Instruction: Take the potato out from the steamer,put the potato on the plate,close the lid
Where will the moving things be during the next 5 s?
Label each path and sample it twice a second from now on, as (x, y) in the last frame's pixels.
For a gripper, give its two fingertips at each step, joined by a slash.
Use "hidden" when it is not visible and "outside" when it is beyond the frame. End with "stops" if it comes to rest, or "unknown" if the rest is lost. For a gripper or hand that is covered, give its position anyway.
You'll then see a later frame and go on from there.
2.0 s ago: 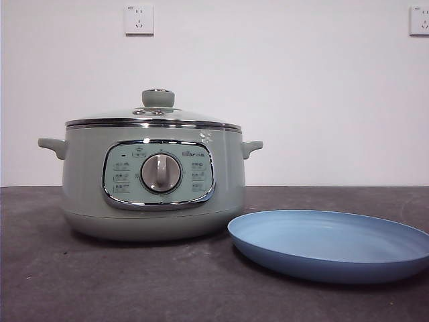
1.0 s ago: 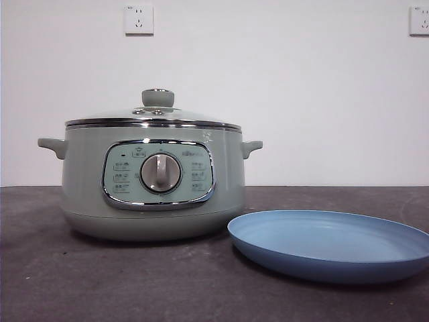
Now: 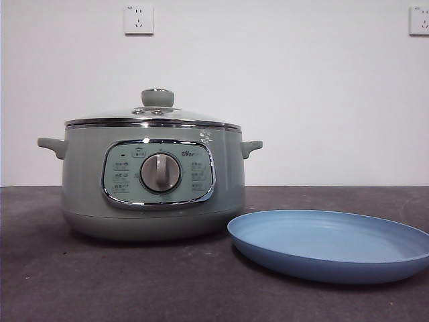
glass steamer lid: (153, 114) (153, 114) (153, 114) (153, 114) (153, 114) (153, 114) (153, 114) (119, 56) (70, 0) hidden hidden
left gripper: outside outside outside (56, 25)/(97, 0) (123, 68)/(165, 46) (145, 109)/(187, 101) (147, 107)/(179, 102) outside outside outside outside
right gripper: outside outside outside outside outside outside outside (312, 0)/(348, 29) (230, 7)/(278, 52) (143, 38)/(198, 80) (127, 123)/(180, 141)

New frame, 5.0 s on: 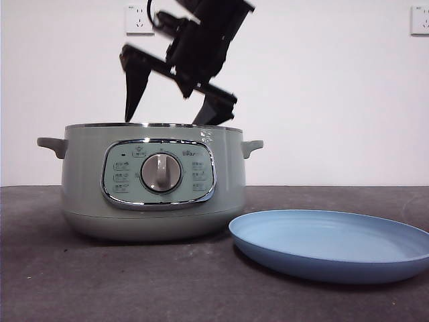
orange-brown potato: hidden hidden hidden hidden (192, 59) (269, 10) (319, 72) (329, 179) (330, 219) (333, 226) (331, 226)
right gripper: (127, 122)/(180, 140) (124, 154)/(176, 166) (137, 161)/(178, 168) (141, 148)/(178, 154) (148, 71)/(193, 78) outside (286, 71)/(351, 61) (295, 175)/(356, 169) (294, 216)/(356, 210) (294, 222)/(360, 219) (285, 171)/(354, 179)

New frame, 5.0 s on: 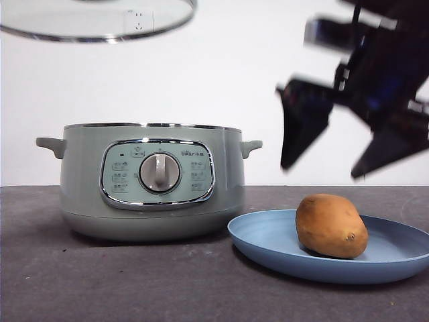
glass steamer lid: (90, 11) (132, 72) (152, 104) (153, 112) stops
left gripper: outside (123, 55)/(156, 51) (145, 93)/(174, 89) (147, 104)/(176, 100) (146, 105)/(177, 101) (135, 72)/(176, 58) outside outside outside outside outside
right gripper: (284, 169)/(353, 178) (307, 21)/(375, 48) outside outside outside outside (362, 0)/(396, 10) outside outside outside outside

